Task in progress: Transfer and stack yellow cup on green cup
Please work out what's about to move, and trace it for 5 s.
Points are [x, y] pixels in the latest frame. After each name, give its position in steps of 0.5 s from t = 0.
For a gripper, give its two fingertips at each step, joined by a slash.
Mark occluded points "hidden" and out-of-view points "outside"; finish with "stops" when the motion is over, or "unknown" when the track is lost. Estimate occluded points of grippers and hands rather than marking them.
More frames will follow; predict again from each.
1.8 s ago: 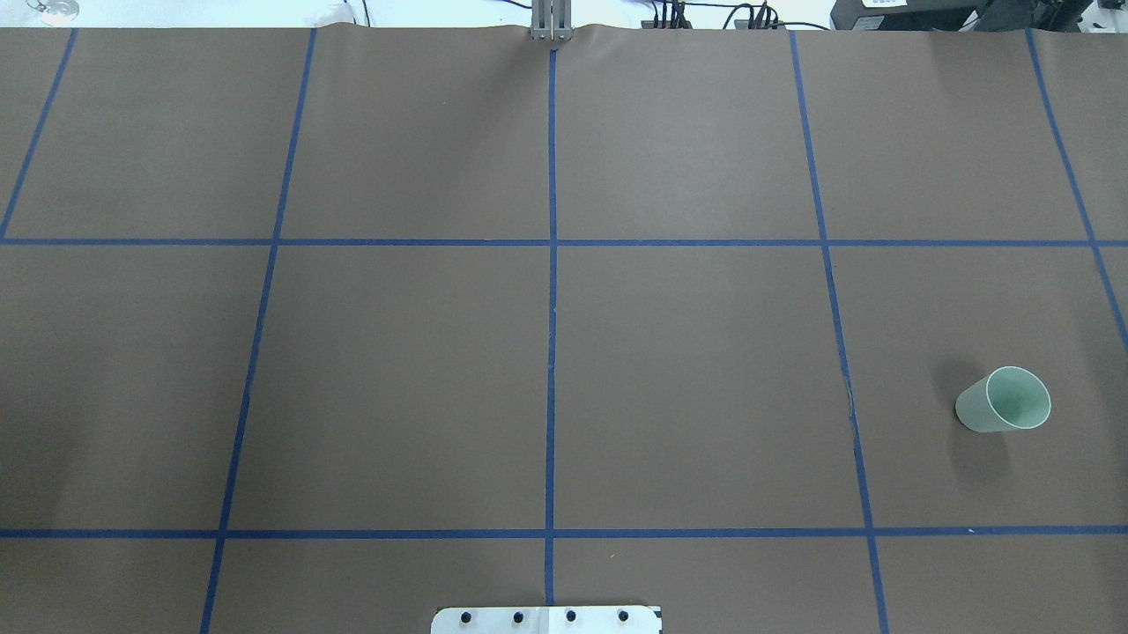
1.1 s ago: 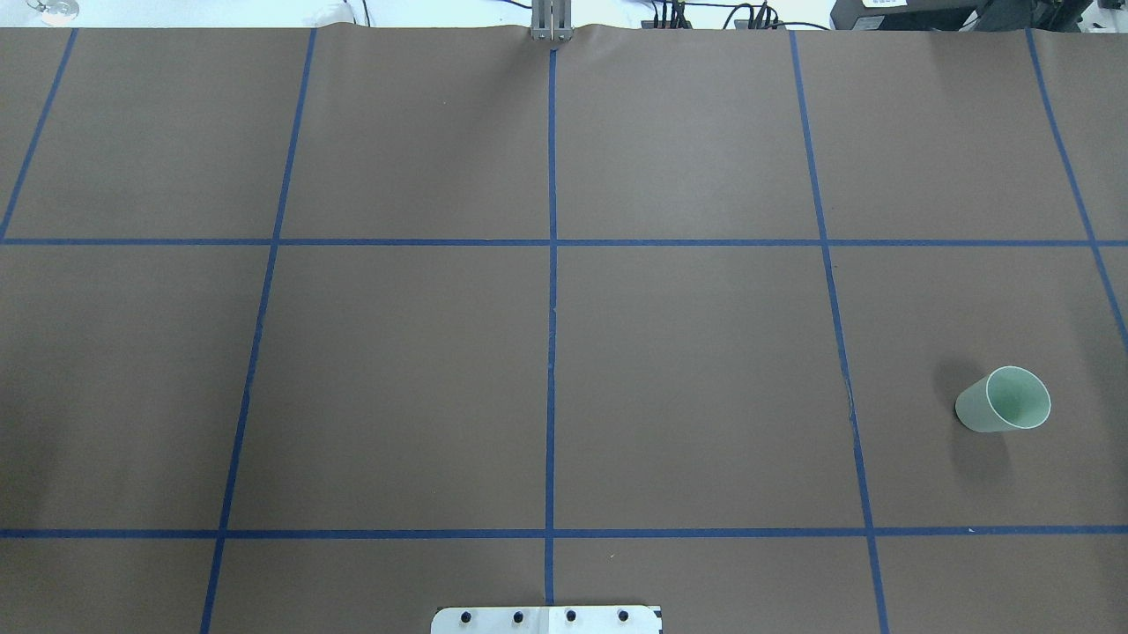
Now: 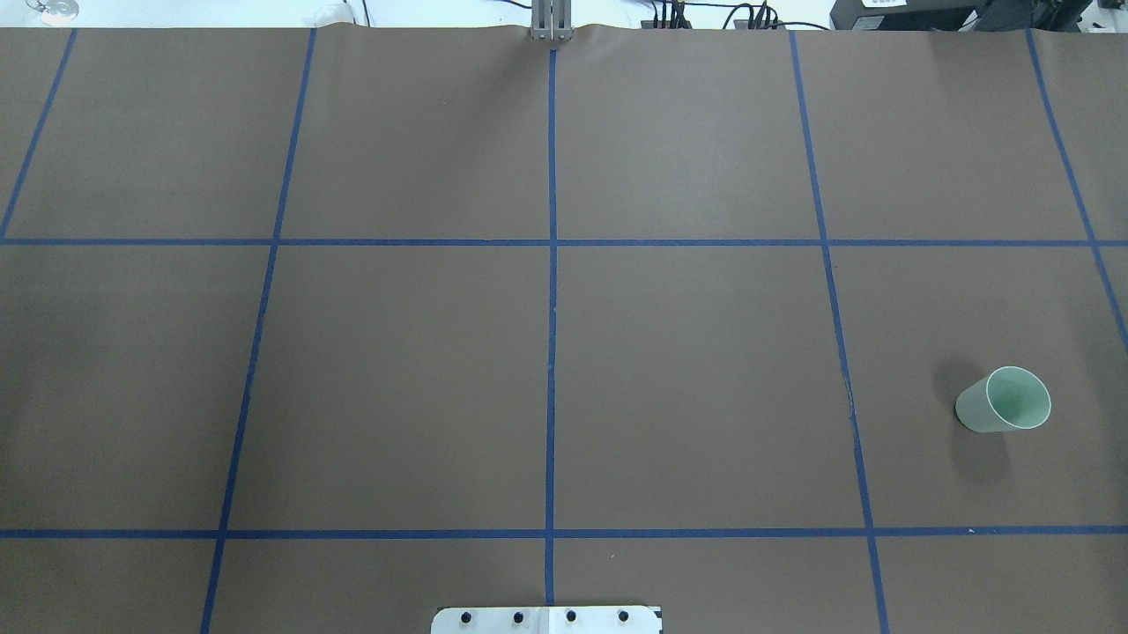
yellow cup: hidden hidden hidden [233, 102] [377, 176] [501, 245] [520, 257] stops
robot's left gripper: outside outside outside [138, 54]/[174, 82] [380, 157]/[402, 201] [500, 222]/[510, 281] [509, 229]/[516, 289] stops
robot's right gripper: outside outside outside outside outside [1032, 150]/[1066, 143] [839, 122]/[892, 133] [653, 174]/[726, 197] [559, 227]/[643, 248] [530, 236]/[615, 253] [527, 242]/[608, 254]

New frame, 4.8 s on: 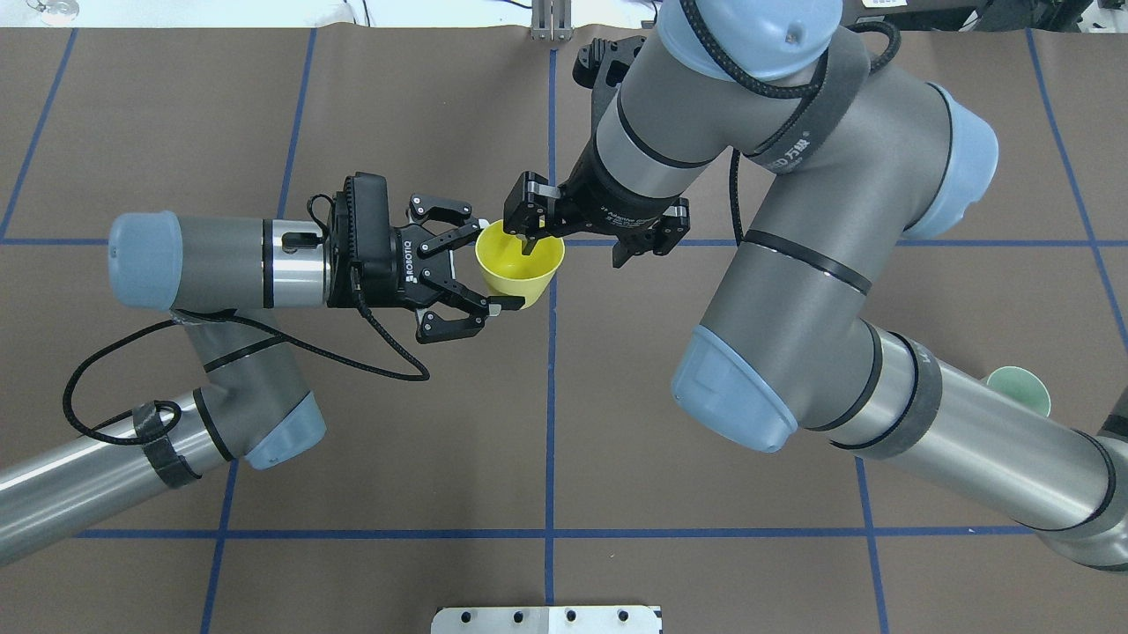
yellow cup: [520, 262] [520, 264] [520, 264] [520, 265] [522, 268] [524, 268] [529, 265] [556, 243] [584, 221] [693, 176] [764, 149]
robot's left gripper: [509, 233]/[516, 292] [510, 233]/[517, 292] [511, 235]/[517, 294] [511, 237]/[517, 296] [512, 239]/[518, 297] [512, 238]/[518, 297] [511, 236]/[518, 299] [503, 228]/[512, 308] [500, 225]/[510, 303] [454, 187]/[475, 257] [294, 141]/[327, 196]
robot's right gripper: [527, 240]/[610, 253] [522, 247]/[597, 256] [531, 255]/[589, 258] [537, 256]/[581, 256] [540, 256]/[575, 256] [553, 255]/[560, 255] [556, 253]/[561, 253] [562, 245]/[565, 245] [615, 214]/[618, 215] [723, 173]/[727, 174] [814, 140]/[818, 140]

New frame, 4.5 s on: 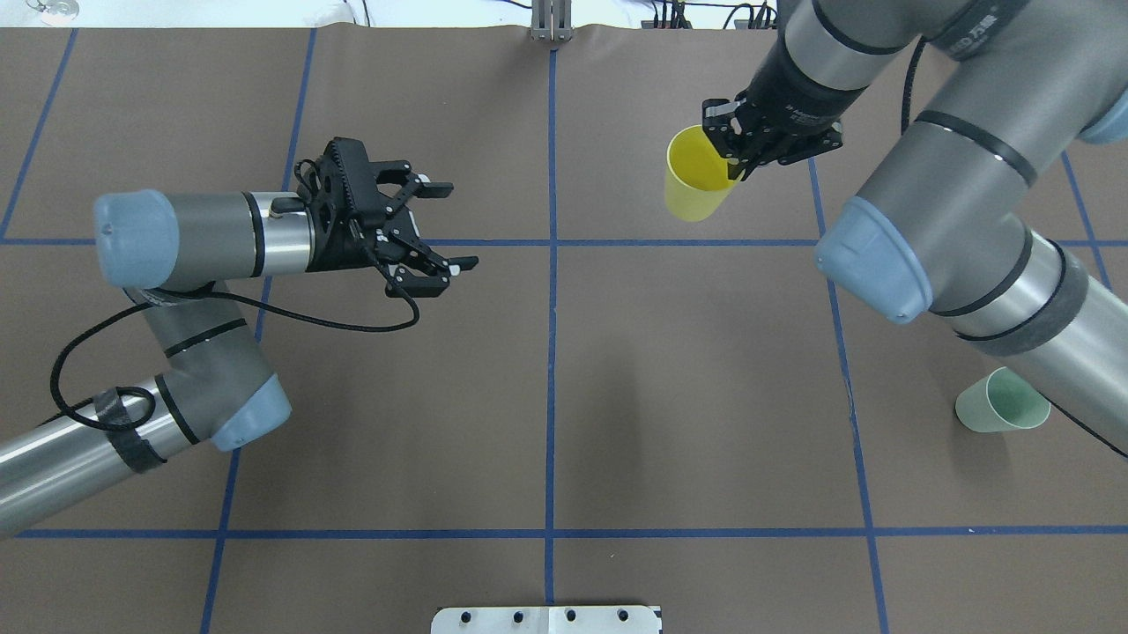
yellow cup: [702, 173] [769, 147] [839, 127] [934, 182] [1014, 250] [1071, 332] [1058, 347] [1049, 365] [1050, 376] [1044, 381] [1031, 386]
robot's left gripper: [444, 183]/[466, 252] [279, 137]/[312, 191] [52, 105]/[109, 144] outside outside outside outside outside outside outside outside
robot's right gripper: [732, 170]/[735, 171] [820, 139]/[824, 139] [865, 124]/[868, 125] [954, 153]/[957, 153] [1046, 255]/[1049, 254] [1087, 328]/[1090, 327] [1077, 344]/[1080, 344] [1062, 371]/[1064, 371] [1063, 379]/[1066, 378] [1061, 377]/[1064, 376] [1047, 379]/[1058, 377]

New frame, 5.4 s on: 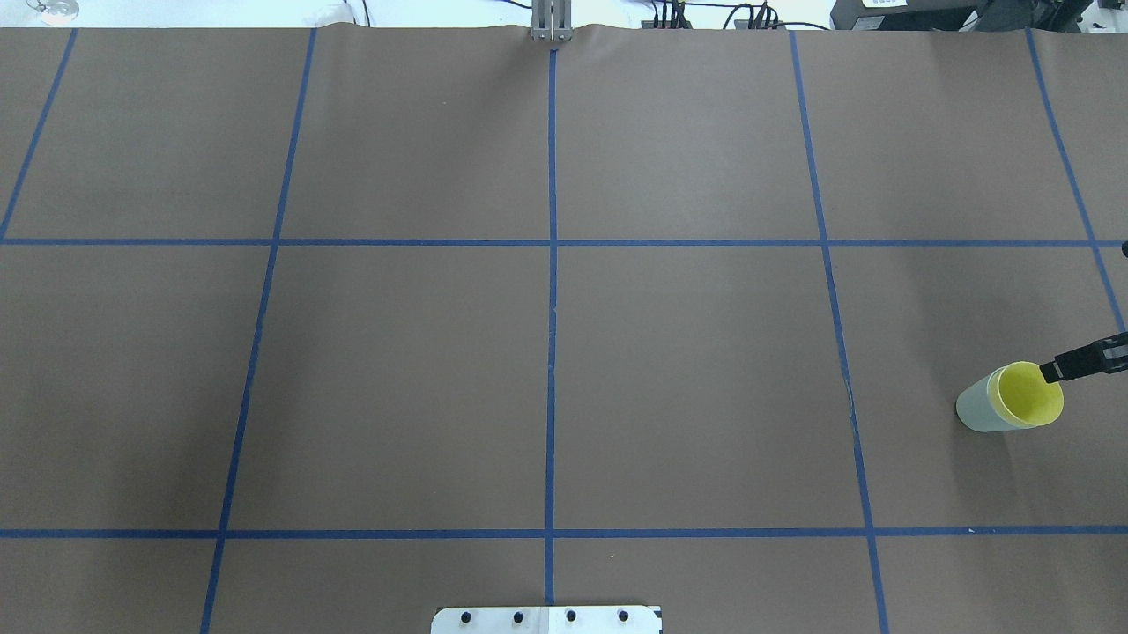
robot's right gripper: [1034, 377]/[1073, 368] [1038, 346]/[1099, 335] outside outside outside stops

